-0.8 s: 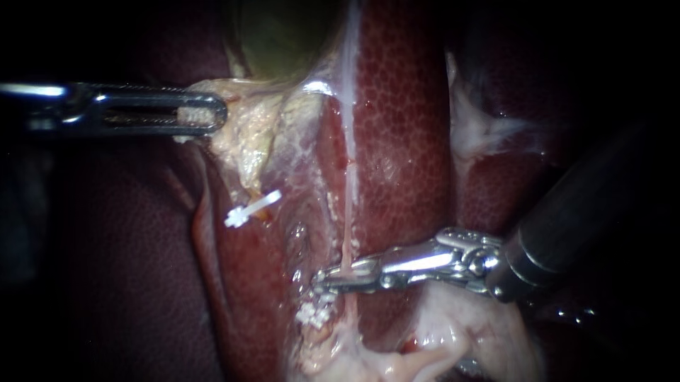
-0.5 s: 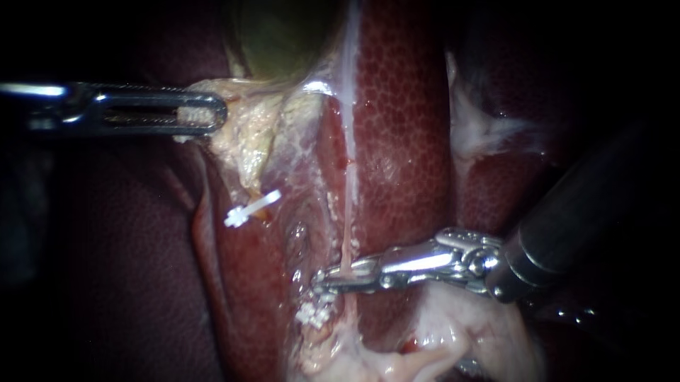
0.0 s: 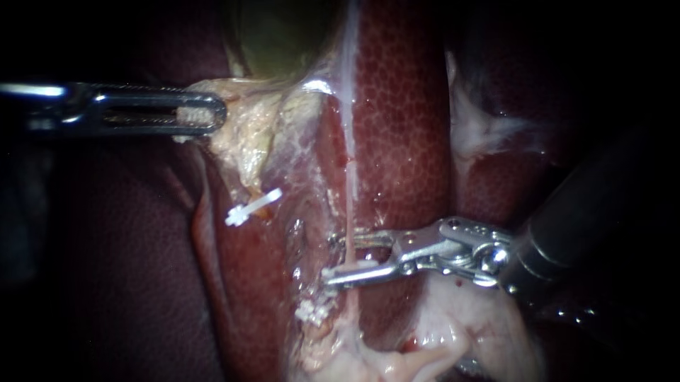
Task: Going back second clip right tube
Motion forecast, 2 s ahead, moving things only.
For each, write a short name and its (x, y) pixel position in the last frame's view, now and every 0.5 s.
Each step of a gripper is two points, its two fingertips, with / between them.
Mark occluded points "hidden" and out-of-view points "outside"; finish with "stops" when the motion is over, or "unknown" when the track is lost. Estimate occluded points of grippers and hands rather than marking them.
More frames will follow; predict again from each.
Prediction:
gallbladder with attached pale tissue: (272, 81) (272, 81) (271, 83) (282, 83) (289, 85)
white surgical clip: (252, 209) (252, 209) (251, 210) (280, 221) (304, 220)
left gripper: (227, 114)/(223, 108) (227, 114)/(223, 108) (225, 116)/(221, 110) (255, 131)/(250, 123) (280, 141)/(275, 134)
right gripper: (333, 240)/(324, 283) (356, 224)/(343, 277) (388, 190)/(391, 254) (394, 187)/(399, 253) (403, 183)/(408, 249)

